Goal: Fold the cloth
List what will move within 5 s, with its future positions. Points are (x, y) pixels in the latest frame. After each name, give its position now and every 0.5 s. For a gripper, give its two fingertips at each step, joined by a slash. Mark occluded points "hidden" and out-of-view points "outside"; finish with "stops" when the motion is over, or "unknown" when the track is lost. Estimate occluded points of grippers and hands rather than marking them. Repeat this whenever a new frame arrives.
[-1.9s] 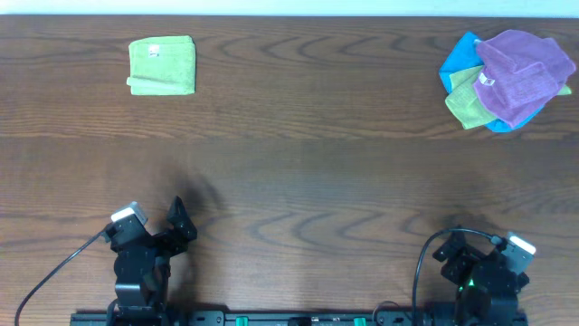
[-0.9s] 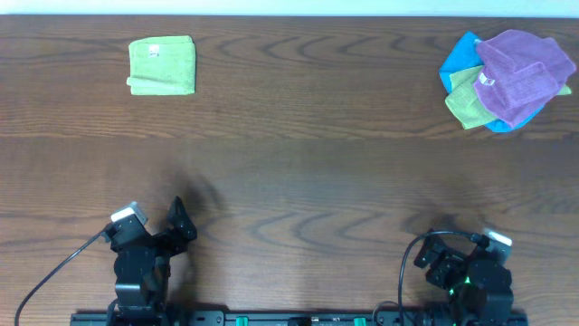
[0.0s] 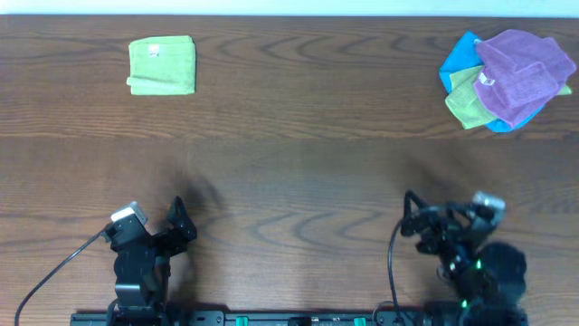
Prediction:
purple cloth: (522, 72) (522, 72) (522, 72) (522, 72) (522, 72) (519, 72) (506, 70) (455, 57) (405, 44) (361, 22) (354, 68)
robot's right gripper: (409, 194)/(445, 203) (466, 104)/(505, 134) (557, 65)/(572, 102) (524, 45)/(533, 69) (507, 46)/(528, 70) (503, 61)/(516, 73) (502, 56)/(502, 56) outside outside outside (341, 48)/(341, 48)

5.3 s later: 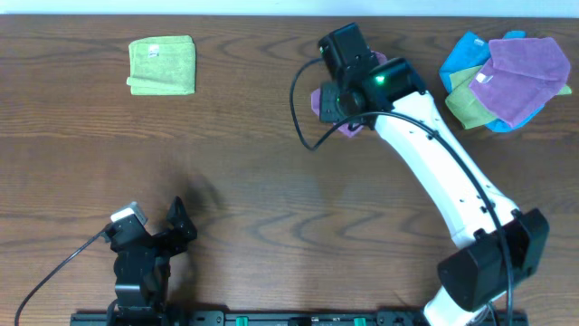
purple cloth: (349, 96) (339, 122) (329, 149) (327, 154) stops
robot's left gripper: (138, 215)/(177, 199) (139, 215)/(177, 199) (139, 215)/(177, 199) (138, 215)/(177, 199) (138, 215)/(177, 199) (144, 214)/(181, 199) (195, 213)/(227, 205) (234, 178)/(271, 174) (245, 167)/(279, 162) (273, 137)/(307, 135) (296, 130)/(298, 129)
robot's right gripper: (342, 107)/(342, 107) (317, 133)/(317, 133) (304, 194)/(347, 190) (310, 143)/(353, 142) (349, 153)/(386, 161) (336, 175)/(362, 186) (340, 171)/(368, 179) (334, 174)/(364, 181) (334, 171)/(364, 178) (330, 170)/(361, 176) (335, 169)/(367, 175)

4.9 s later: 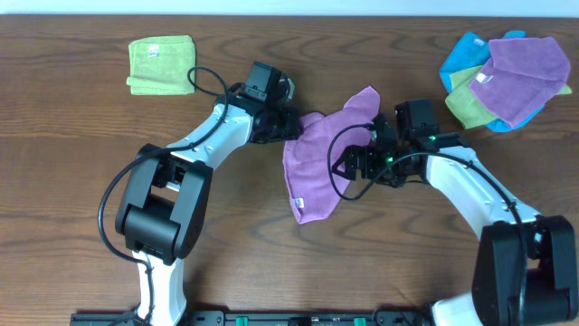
purple cloth: (327, 154) (325, 148) (305, 130) (288, 110) (272, 93) (237, 90) (234, 124) (222, 126) (233, 156) (274, 174) (314, 196)
robot's left gripper: (292, 131)/(302, 130) (293, 129)/(294, 129) (289, 62)/(290, 62) (274, 70)/(275, 71) (266, 8)/(267, 8) (239, 15)/(240, 15) (207, 54)/(209, 54) (198, 56)/(199, 56) (215, 107)/(216, 107) (316, 149)/(317, 149) (354, 174)/(394, 202)
robot's right gripper: (334, 169)/(366, 175) (336, 169)/(368, 175) (336, 167)/(368, 173) (335, 166)/(368, 172) (335, 166)/(368, 172) (336, 169)/(369, 175) (336, 170)/(369, 176) (337, 170)/(370, 176) (338, 170)/(372, 176) (369, 162)/(404, 175) (436, 148)/(473, 166)

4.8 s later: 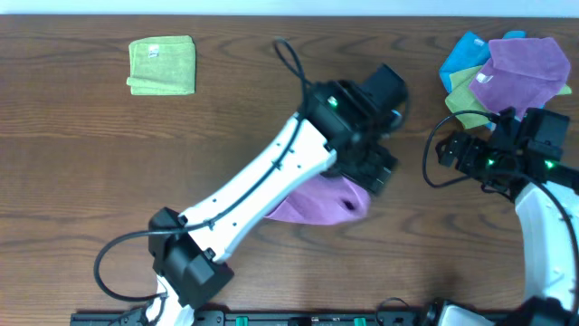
purple cloth: (317, 195) (313, 196) (313, 197) (312, 198) (312, 198) (312, 198) (309, 194) (305, 191) (296, 183) stops
robot's left gripper: (343, 161)/(380, 183) (298, 162)/(336, 191) (252, 165)/(295, 181) (270, 181)/(310, 184) (276, 165)/(312, 164) (277, 173)/(312, 171) (292, 171)/(292, 171) (291, 162)/(292, 161) (285, 149)/(286, 149) stops
robot's right gripper: (438, 145)/(474, 163) (420, 170)/(454, 187) (399, 196)/(429, 209) (395, 178)/(418, 205) (390, 156)/(412, 182) (393, 144)/(414, 170) (393, 144)/(414, 170) (390, 158)/(411, 187) (366, 198)/(400, 213) (336, 208)/(369, 216) (352, 196)/(391, 183)

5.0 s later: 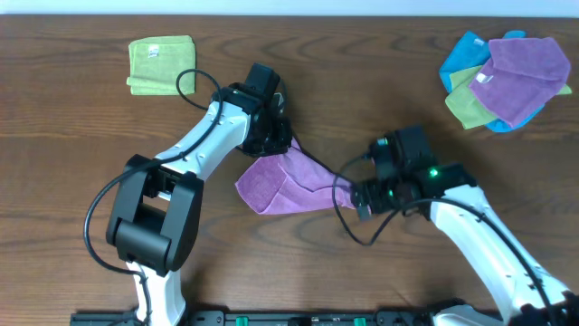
purple cloth: (296, 183) (296, 183) (296, 183) (298, 183) (298, 181) (301, 150) (318, 63) (308, 118) (303, 146) (309, 133) (314, 119)
robot's left gripper: (285, 150)/(286, 150) (285, 150)/(286, 150) (285, 150)/(286, 150) (285, 150)/(286, 150) (285, 150)/(286, 150) (293, 115)/(294, 115) (261, 50)/(262, 50) (252, 121)/(253, 121) (264, 90)/(264, 90) (267, 65)/(268, 65) (269, 100)/(270, 100)
robot's right gripper: (352, 200)/(392, 188) (339, 212)/(373, 189) (346, 202)/(371, 185) (356, 185)/(372, 175) (371, 175)/(371, 175) (373, 129)/(373, 129) (387, 70)/(387, 70) (367, 140)/(367, 140) (373, 98)/(373, 98) (388, 75)/(388, 75) (383, 95)/(383, 95)

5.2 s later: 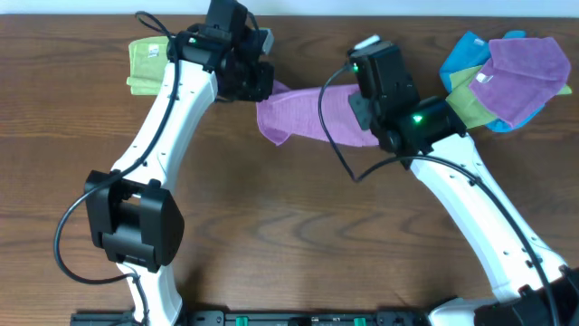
purple cloth: (317, 114) (312, 86) (309, 112) (302, 129) (296, 149) (293, 158) (295, 157) stops
robot's left gripper: (268, 88)/(269, 88) (268, 45)/(269, 45) (262, 119)/(263, 120) (254, 150)/(255, 150) (242, 171)/(257, 172) (233, 193)/(255, 195) (232, 182)/(258, 185) (227, 210)/(243, 211) (224, 223)/(252, 222) (234, 204)/(257, 193) (237, 193)/(260, 177)
robot's right gripper: (381, 84)/(381, 84) (386, 53)/(386, 53) (368, 106)/(368, 106) (364, 153)/(364, 153) (350, 188)/(373, 180) (339, 192)/(377, 179) (319, 187)/(361, 175) (341, 173)/(385, 167) (349, 172)/(393, 168) (351, 182)/(396, 174) (352, 182)/(396, 174)

